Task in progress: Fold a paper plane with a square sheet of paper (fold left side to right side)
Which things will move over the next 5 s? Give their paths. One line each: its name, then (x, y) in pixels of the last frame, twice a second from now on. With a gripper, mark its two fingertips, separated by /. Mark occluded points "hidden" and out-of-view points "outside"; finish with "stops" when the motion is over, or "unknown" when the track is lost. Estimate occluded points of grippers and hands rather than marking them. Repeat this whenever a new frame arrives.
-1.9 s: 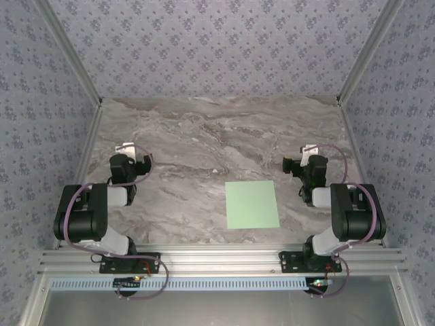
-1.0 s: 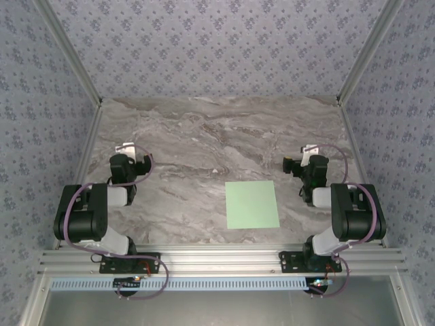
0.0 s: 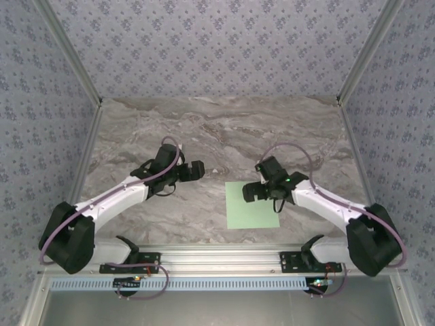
light green paper sheet: (252, 204) (246, 199) (240, 193) (234, 188) (228, 183) (228, 183) (228, 183) (228, 182) (228, 184) (227, 183) (232, 167)
robot's left gripper: (179, 171)/(200, 168) (173, 171)/(195, 167) (170, 171)/(192, 167) (169, 172)/(192, 168) (182, 177)/(201, 172) (205, 190)/(220, 184) (208, 194)/(223, 188) (209, 194)/(224, 188) (210, 195)/(225, 189) (185, 179)/(198, 169) (190, 162)/(198, 156)
robot's right gripper: (248, 193)/(271, 189) (242, 208)/(265, 201) (236, 202)/(259, 196) (222, 188)/(244, 182) (221, 171)/(244, 168) (231, 167)/(252, 165) (228, 172)/(250, 169) (224, 177)/(244, 175) (226, 182)/(236, 180) (231, 179)/(236, 179) (232, 160)/(234, 160)

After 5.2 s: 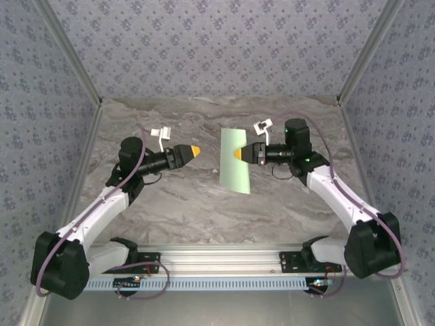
light green paper sheet: (235, 160) (224, 156) (222, 158) (225, 165) (223, 179) (222, 181) (228, 182) (230, 181) stops
robot's left gripper: (192, 153)/(199, 150) (210, 149)/(213, 153) (213, 150)/(213, 150) (215, 164)/(215, 164) (211, 176)/(211, 176) (208, 177)/(211, 175) (216, 174)/(225, 170) (223, 173)/(232, 168) (226, 171)/(231, 169) (227, 172)/(230, 170) (219, 171)/(227, 168)
robot's right gripper: (234, 155)/(235, 154) (228, 152)/(229, 150) (233, 149)/(235, 147) (246, 160)/(258, 159) (244, 180)/(246, 180) (238, 184)/(240, 184) (239, 184)/(241, 184) (239, 182)/(243, 183) (237, 165)/(243, 168) (232, 172)/(235, 174) (236, 173)/(236, 173)

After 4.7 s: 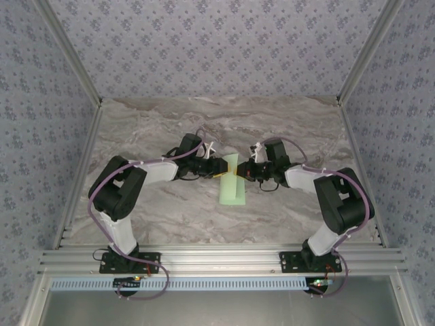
robot's left gripper: (226, 172)/(230, 170) (217, 175)/(227, 172) (219, 181)/(228, 179) stops
robot's right gripper: (234, 173)/(234, 173) (239, 177)/(239, 177) (240, 178)/(241, 178) (245, 168)/(254, 169) (255, 173)/(265, 175) (255, 175)/(265, 177) (255, 175)/(265, 177) (254, 177)/(264, 179) (252, 179)/(262, 180) stops

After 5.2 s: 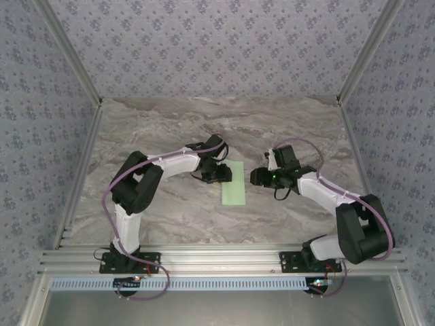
robot's left gripper: (220, 182)/(228, 181) (220, 182)/(230, 181) (220, 182)/(230, 181) (220, 182)/(230, 181) (220, 182)/(230, 181) (217, 180)/(230, 179) (233, 173)/(237, 173) (231, 183)/(234, 182) (225, 184)/(228, 184) (221, 178)/(223, 177) (230, 180)/(232, 180)
robot's right gripper: (251, 179)/(261, 181) (251, 179)/(261, 181) (248, 178)/(254, 180) (242, 185)/(243, 185) stops

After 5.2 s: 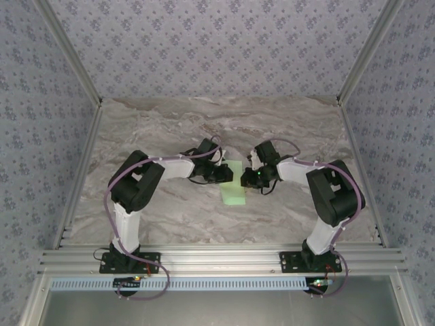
robot's left gripper: (230, 180)/(232, 180) (231, 180)/(232, 180) (230, 181)/(232, 181) (230, 187)/(232, 187) (228, 190)/(230, 190) (228, 204)/(230, 205) (224, 198)/(227, 198) (230, 190)/(233, 190) stops
robot's right gripper: (242, 185)/(243, 185) (238, 169)/(239, 169) (236, 171)/(236, 171) (236, 172)/(236, 172) (236, 172)/(237, 172) (236, 172)/(237, 172) (236, 172)/(236, 172) (236, 172)/(236, 172) (238, 169)/(241, 170) (245, 192)/(245, 192) (244, 201)/(245, 201)

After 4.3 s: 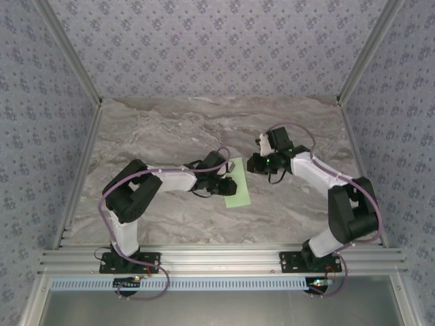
robot's left gripper: (232, 192)/(235, 192) (232, 191)/(235, 192) (228, 186)/(231, 186) (219, 166)/(222, 165) (223, 169)/(226, 168) (226, 167)/(229, 167) (223, 157)/(226, 157) (207, 153)/(211, 153) (226, 173)/(230, 172) stops
robot's right gripper: (247, 169)/(248, 169) (244, 201)/(244, 201) (244, 200)/(245, 200) (245, 200)/(246, 200) (245, 199)/(246, 199) (245, 200)/(246, 200) (245, 199)/(246, 200) (241, 192)/(247, 193) (250, 182)/(261, 185) (250, 187)/(260, 191) (244, 191)/(253, 194)

